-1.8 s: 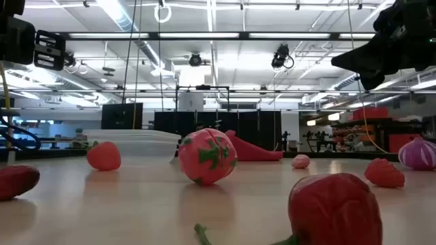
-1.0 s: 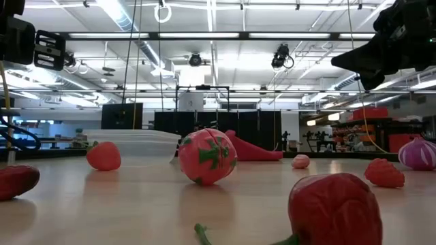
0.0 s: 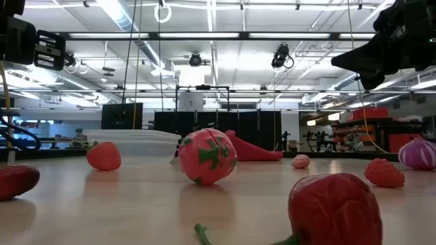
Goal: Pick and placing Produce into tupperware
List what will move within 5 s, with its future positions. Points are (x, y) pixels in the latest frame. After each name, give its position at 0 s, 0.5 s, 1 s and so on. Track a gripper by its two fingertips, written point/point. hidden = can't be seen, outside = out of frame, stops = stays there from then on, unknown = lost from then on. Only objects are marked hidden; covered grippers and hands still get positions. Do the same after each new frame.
robot's left gripper: (11, 34)/outside (9, 34)/outside (11, 34)/outside (10, 34)/outside (9, 34)/outside (11, 34)/outside (9, 34)/outside (10, 33)/outside (12, 25)/outside (11, 21)/outside (9, 24)/outside
robot's right gripper: (330, 62)/(330, 63) (330, 62)/(330, 63) (330, 62)/(330, 62) (330, 62)/(330, 62) (330, 62)/(330, 62) (330, 62)/(330, 63) (330, 62)/(330, 63) (330, 63)/(330, 63) (331, 58)/(331, 58) (333, 25)/(333, 25) (324, 47)/(324, 47)

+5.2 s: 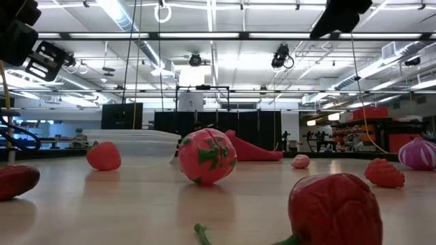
purple striped onion: (418, 154) (418, 154) (418, 154) (418, 154) (418, 154) (415, 154) (411, 154) (384, 142) (317, 107) (231, 68) (175, 60)
robot's left gripper: (10, 26)/outside (10, 24)/outside (12, 25)/outside (13, 25)/outside (12, 25)/outside (14, 26)/outside (12, 25)/outside (14, 26)/outside (13, 25)/outside (16, 10)/outside outside
robot's right gripper: (309, 39)/(309, 39) (345, 78)/(344, 79) (370, 106)/(373, 107) (393, 123)/(402, 119) (430, 147)/outside (434, 167)/outside (415, 168)/(426, 160) (396, 158)/(407, 153) (290, 89)/(304, 96) (212, 48)/(224, 67) (159, 51)/(173, 69)

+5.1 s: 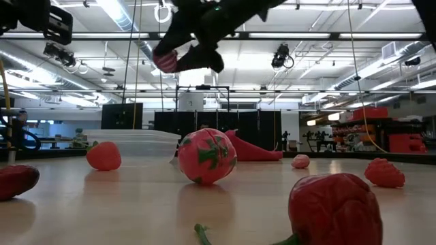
purple striped onion: (166, 60) (150, 99) (155, 132) (151, 135) (148, 143) (146, 150) stops
robot's right gripper: (155, 56)/(169, 72) (140, 102)/(155, 111) (148, 131)/(163, 136) (144, 135)/(158, 140) (143, 134)/(158, 139) (140, 125)/(157, 132) (191, 84)/(203, 97) (222, 64)/(225, 81) (239, 46)/(241, 56) (248, 38)/(248, 45) (239, 43)/(245, 48)

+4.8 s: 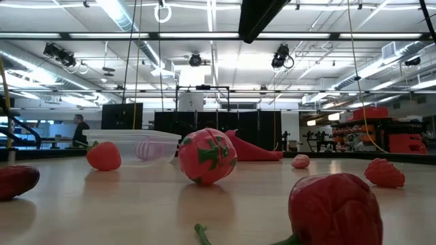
small pinkish-red fruit: hidden hidden hidden hidden hidden hidden hidden hidden (119, 107) (121, 133) (124, 150)
robot's left gripper: outside outside outside outside outside outside outside outside (110, 103)/(110, 104) (126, 132)/(127, 135) (126, 140)/(128, 144)
robot's right gripper: (243, 38)/(248, 44) (235, 48)/(243, 52) (235, 49)/(242, 52) (235, 49)/(242, 52) (235, 49)/(241, 52) (234, 48)/(241, 52) (232, 48)/(239, 51) (248, 54)/(249, 54) (274, 57)/(273, 55) (309, 57)/(303, 52) (330, 71)/(322, 62)

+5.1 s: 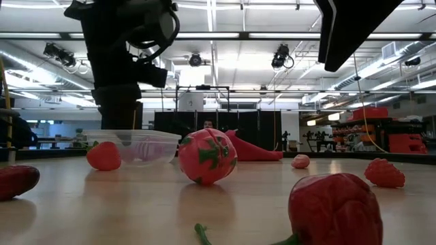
robot's left gripper: (126, 140)/(128, 145) (131, 104)/(135, 105) (55, 107)/(56, 108) outside (24, 84)/(28, 72) (37, 125)/(43, 113) (68, 128)/(73, 111) (60, 155)/(66, 142) (71, 154)/(78, 141) (80, 151)/(87, 139) (82, 148)/(86, 141)
robot's right gripper: (328, 71)/(321, 63) (327, 71)/(320, 62) (309, 67)/(311, 60) (301, 65)/(304, 61) (294, 62)/(299, 58) (292, 62)/(297, 57) (288, 61)/(294, 55) stops

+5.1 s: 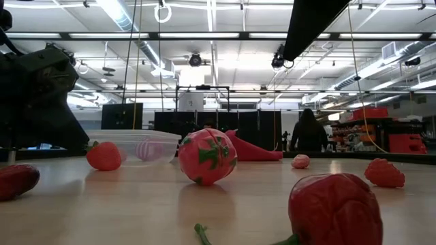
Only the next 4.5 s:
red strawberry with stem: (104, 156) (105, 155) (121, 135) (144, 110) (157, 116) (154, 115) (144, 126) (138, 139) (139, 153) (142, 152)
robot's left gripper: (82, 148)/(86, 141) (83, 141)/(84, 141) (85, 94)/(85, 93) (128, 89)/(128, 89) (138, 93)/(138, 93) (138, 90)/(138, 90) (133, 95)/(133, 95) (122, 113)/(123, 112) (121, 119)/(124, 115) (92, 68)/(88, 49)

